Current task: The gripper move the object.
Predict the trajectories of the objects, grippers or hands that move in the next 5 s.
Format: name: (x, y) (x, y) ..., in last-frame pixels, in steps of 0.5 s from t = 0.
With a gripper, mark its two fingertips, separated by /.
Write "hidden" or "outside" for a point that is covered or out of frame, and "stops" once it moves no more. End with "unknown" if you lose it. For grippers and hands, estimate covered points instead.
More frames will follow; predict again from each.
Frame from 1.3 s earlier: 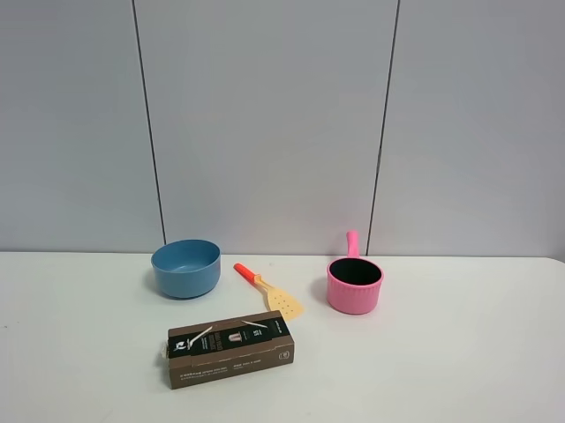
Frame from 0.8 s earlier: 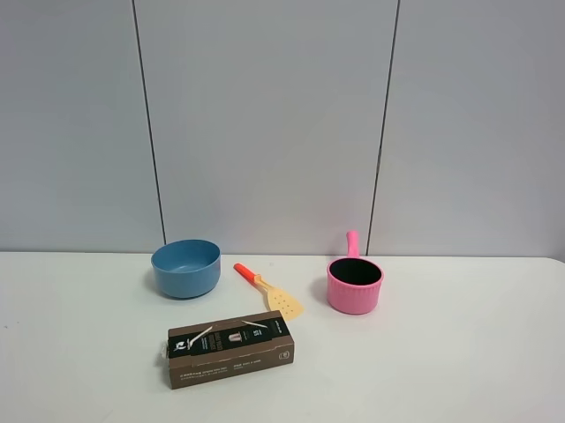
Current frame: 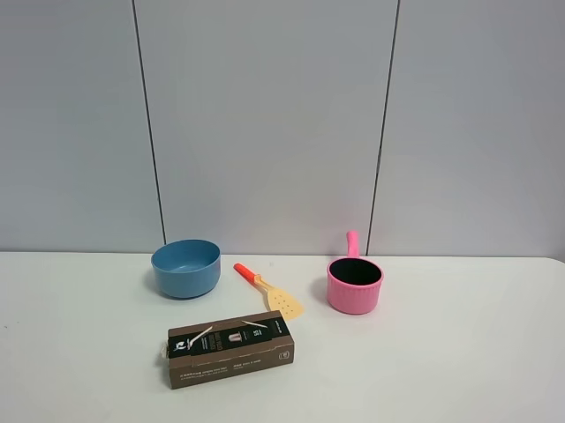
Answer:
black robot gripper: outside outside outside outside (11, 23)/(9, 23) (90, 63)/(87, 63) (185, 143)/(182, 142) (232, 242)/(229, 238) (245, 317)/(241, 307) (247, 354)/(237, 330) (250, 372)/(233, 335)

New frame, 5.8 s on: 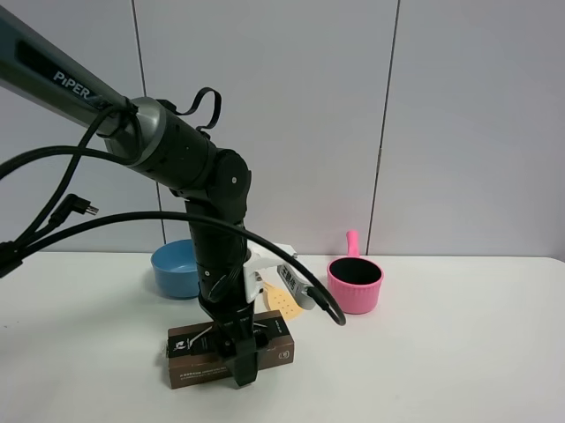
brown cardboard coffee box: (230, 349) (230, 349) (230, 349) (229, 347) (226, 330) (232, 246) (293, 178) (355, 122) (416, 113) (457, 131) (457, 184)
black robot gripper: (247, 382)/(230, 342) (248, 382)/(230, 342) (247, 379)/(231, 344) (243, 369)/(232, 344) (241, 350)/(230, 326) (252, 263)/(237, 245) (319, 191)/(288, 173) (386, 129)/(340, 115) (450, 110)/(394, 116) (489, 117)/(430, 139) (482, 165)/(430, 188)

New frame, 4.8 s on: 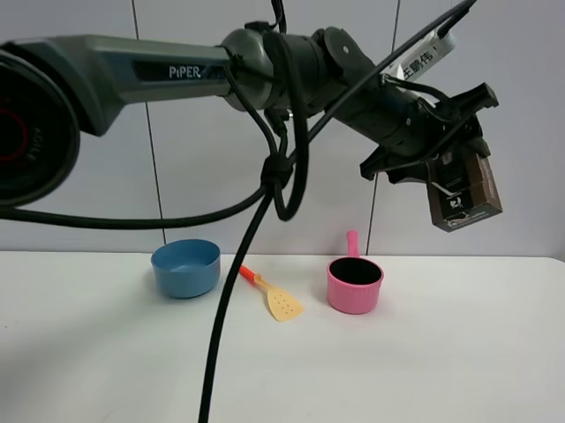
brown cardboard coffee box: (461, 176) (451, 200) (462, 227) (436, 239) (430, 251) (427, 260) (426, 264) (431, 283) stops
black robot gripper: (486, 156)/(433, 180) (475, 185)/(425, 206) (486, 218)/(437, 233) (461, 235)/(415, 242) (454, 247)/(409, 253) (452, 256)/(408, 262) (451, 256)/(404, 262) (453, 256)/(397, 262) (457, 253)/(393, 260) (453, 223)/(387, 217) (398, 172)/(333, 156)

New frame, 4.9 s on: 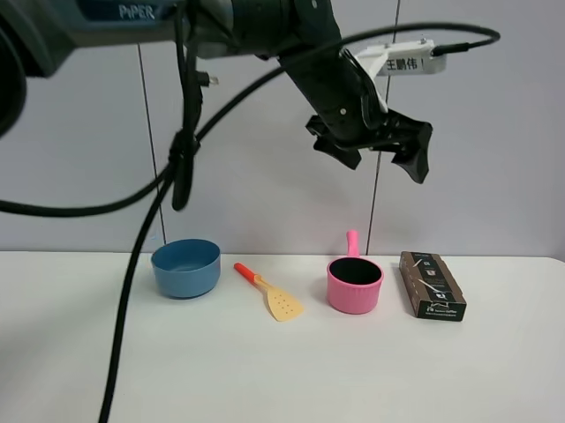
black robot gripper: (420, 182)/(354, 169) (329, 138)/(267, 116) (234, 77)/(167, 57) (109, 37)/(30, 22) outside outside outside outside outside outside outside

